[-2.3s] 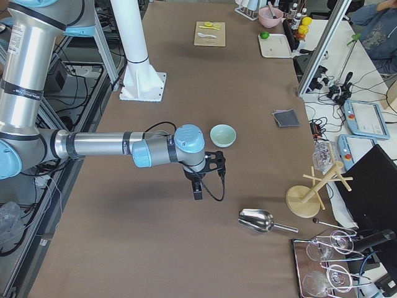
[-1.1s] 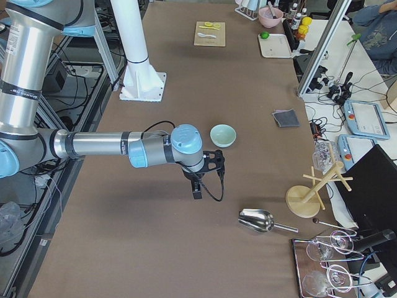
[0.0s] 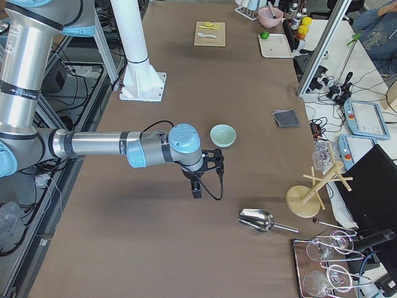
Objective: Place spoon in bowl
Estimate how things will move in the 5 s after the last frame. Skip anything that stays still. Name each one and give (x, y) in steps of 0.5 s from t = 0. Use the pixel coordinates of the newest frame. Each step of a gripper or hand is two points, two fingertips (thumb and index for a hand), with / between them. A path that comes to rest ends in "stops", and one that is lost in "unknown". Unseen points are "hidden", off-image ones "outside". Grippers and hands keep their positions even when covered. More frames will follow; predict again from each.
light green bowl: (223, 135) (223, 135) (223, 135) (223, 135) (223, 135) (223, 135) (224, 133) (224, 127) (222, 115) (214, 94) (210, 86)
robot's left gripper: outside outside outside outside (221, 3)/(220, 7) (221, 4)/(220, 8) (222, 4)/(220, 8) (221, 5)/(220, 9) (217, 15)/(217, 20) (216, 22)/(216, 27) (214, 28)/(213, 33)
robot's right gripper: (197, 172)/(199, 194) (198, 172)/(200, 193) (205, 161)/(206, 181) (217, 143)/(216, 160) (223, 136)/(223, 151) (223, 137)/(222, 150) (222, 141)/(221, 153) (221, 143)/(221, 145) (221, 121)/(221, 121) (212, 98)/(212, 99) (204, 92)/(204, 93)

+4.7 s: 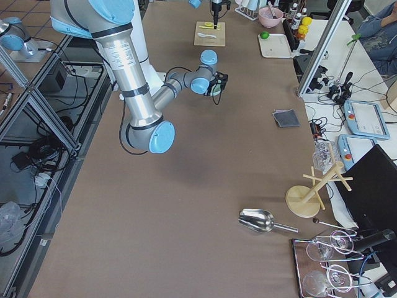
white spoon: (206, 35) (206, 35) (206, 35) (206, 35) (206, 36) (208, 44) (210, 53) (212, 61) (211, 74) (211, 84) (211, 84)
hand on the left: outside outside outside (355, 38)/(348, 41) (354, 37)/(350, 44) (354, 37)/(349, 44) (353, 36)/(349, 43) (352, 36)/(348, 43) (368, 21)/(367, 21) (379, 10)/(381, 6) (366, 18)/(365, 22)
robot's left gripper: (215, 24)/(215, 29) (213, 29)/(212, 34) (211, 32)/(210, 37) (210, 34)/(209, 38) (209, 37)/(209, 39) (210, 37)/(210, 37) (219, 43)/(219, 43) (218, 63)/(218, 64) (216, 77)/(216, 78) (216, 73)/(216, 77) (225, 45)/(223, 52)
robot's right gripper: (209, 94)/(208, 95) (204, 91)/(204, 92) (205, 87)/(203, 93) (207, 82)/(203, 93) (209, 82)/(205, 94) (213, 83)/(208, 95) (220, 102)/(216, 116) (219, 131)/(219, 146) (215, 148)/(216, 164) (213, 152)/(214, 168) (214, 158)/(215, 176)

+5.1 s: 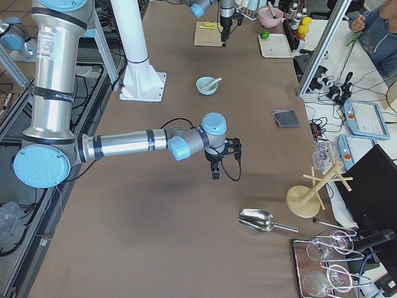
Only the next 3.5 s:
hand on the left: (363, 20)/(362, 25) (374, 16)/(374, 18) (385, 12)/(387, 10) (389, 11)/(392, 8) (386, 13)/(388, 11) (380, 17)/(380, 17) (369, 25)/(366, 28) (359, 33)/(353, 38)
robot's left gripper: (227, 40)/(224, 46) (230, 16)/(225, 22) (223, 5)/(219, 10) (217, 4)/(214, 9) (218, 2)/(215, 6) outside/(218, 2) stops
robot's right gripper: (214, 160)/(215, 177) (215, 168)/(216, 187) (214, 171)/(216, 190) (217, 173)/(218, 192) (219, 172)/(220, 192) stops

